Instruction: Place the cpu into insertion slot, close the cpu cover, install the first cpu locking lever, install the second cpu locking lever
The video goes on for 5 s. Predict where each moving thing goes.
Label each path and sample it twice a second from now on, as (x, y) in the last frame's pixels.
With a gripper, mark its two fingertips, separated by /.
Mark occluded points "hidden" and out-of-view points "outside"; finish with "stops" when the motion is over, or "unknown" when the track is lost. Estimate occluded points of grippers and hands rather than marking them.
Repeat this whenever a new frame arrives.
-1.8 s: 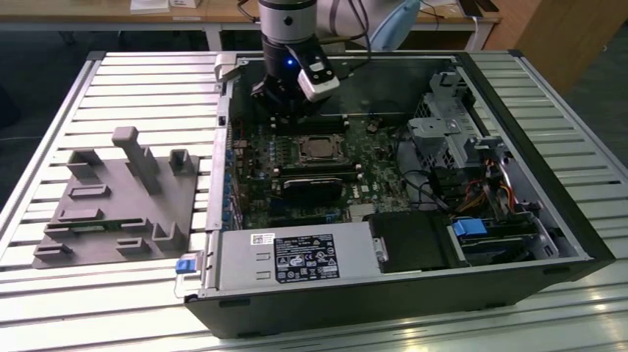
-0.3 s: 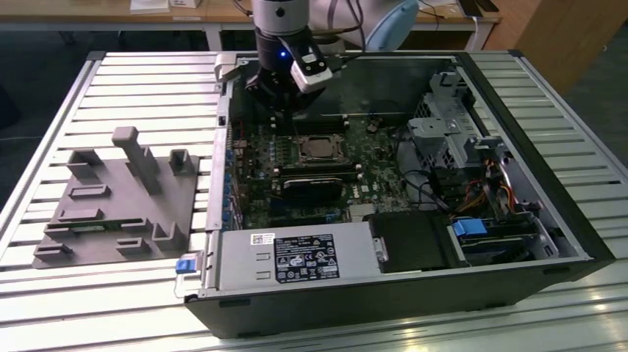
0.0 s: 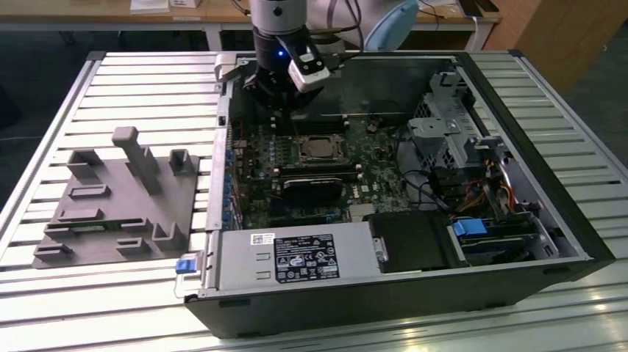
metal cpu locking lever: (295, 127) (295, 127) (295, 127) (295, 127) (296, 127) (296, 126) (298, 125) (300, 124) (305, 125) (310, 126) (310, 126)
gripper: (288, 132)/(287, 132) (286, 130)/(286, 130) (286, 128)/(285, 128) (285, 126)/(285, 126) (285, 125)/(285, 125) (288, 125)/(287, 125) (291, 125)/(290, 125) (296, 124)/(295, 124) (302, 124)/(302, 124) stops

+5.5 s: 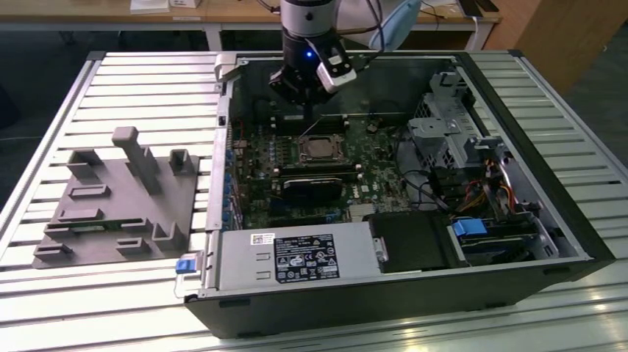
gripper: (308, 124)/(308, 124) (310, 125)/(309, 125) (312, 125)/(312, 125) (313, 126)/(313, 126) (315, 126)/(315, 126) (317, 127)/(316, 127) (320, 128)/(319, 128) (323, 130)/(322, 130) (324, 132)/(323, 132) stops

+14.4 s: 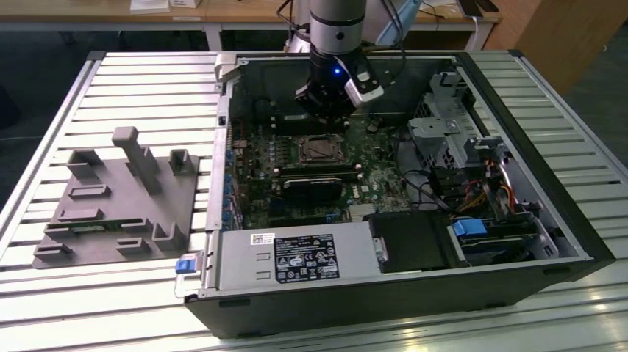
gripper: (329, 136)/(328, 136) (329, 138)/(329, 138) (330, 140)/(329, 140) (330, 144)/(330, 144) (331, 146)/(331, 146) (331, 144)/(331, 144) (331, 147)/(331, 147) (332, 152)/(332, 152) (332, 154)/(331, 154) (332, 158)/(332, 158) (331, 161)/(331, 161)

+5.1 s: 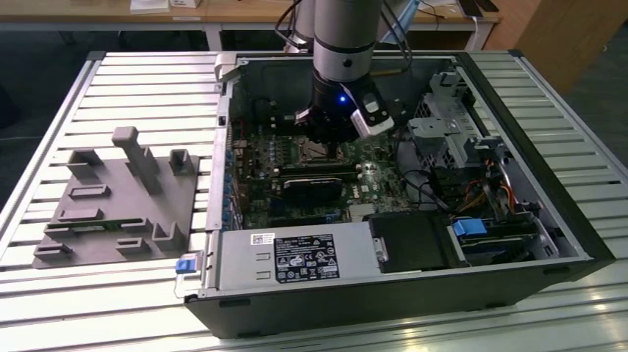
gripper: (330, 161)/(330, 161) (323, 161)/(323, 161) (319, 162)/(319, 162) (319, 164)/(319, 164) (318, 161)/(318, 161) (317, 162)/(316, 162) (316, 165)/(316, 165) (313, 166)/(312, 166) stops

